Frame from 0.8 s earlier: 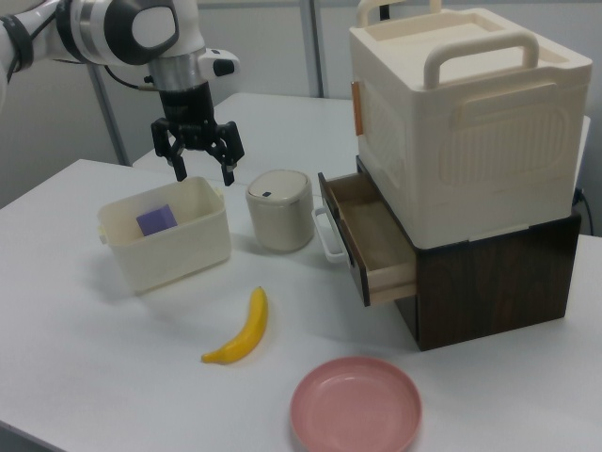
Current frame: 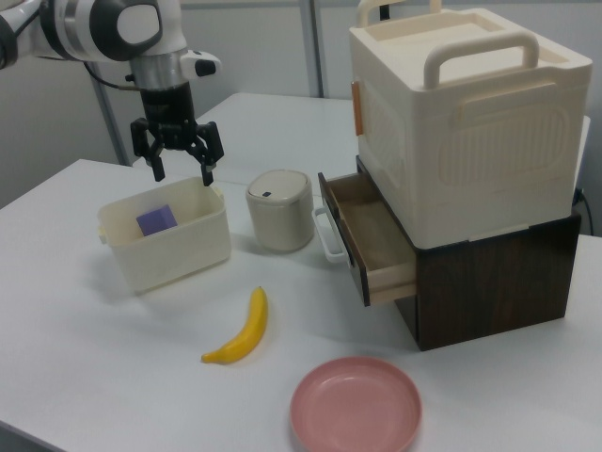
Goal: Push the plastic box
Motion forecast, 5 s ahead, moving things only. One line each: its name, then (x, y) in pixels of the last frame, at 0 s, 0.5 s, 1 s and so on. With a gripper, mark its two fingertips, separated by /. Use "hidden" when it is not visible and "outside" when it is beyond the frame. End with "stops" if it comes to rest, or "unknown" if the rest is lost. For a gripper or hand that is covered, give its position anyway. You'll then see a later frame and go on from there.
cream plastic box: (167, 234) (167, 234) (167, 234) (167, 234) (167, 234) (166, 233) (164, 231) (162, 229) (160, 226) (158, 224) (156, 221)
purple block: (158, 224) (158, 224) (158, 224) (158, 224) (158, 224) (157, 223) (156, 221) (154, 219) (152, 216) (151, 213) (150, 210)
gripper: (207, 185)/(163, 181) (199, 186)/(154, 182) (209, 189)/(165, 184) (229, 196)/(186, 191) (228, 203)/(179, 205) (217, 217)/(170, 227) (202, 241)/(160, 255) (191, 238)/(151, 253) (188, 235)/(148, 249) (185, 226)/(146, 240) (210, 201)/(166, 212)

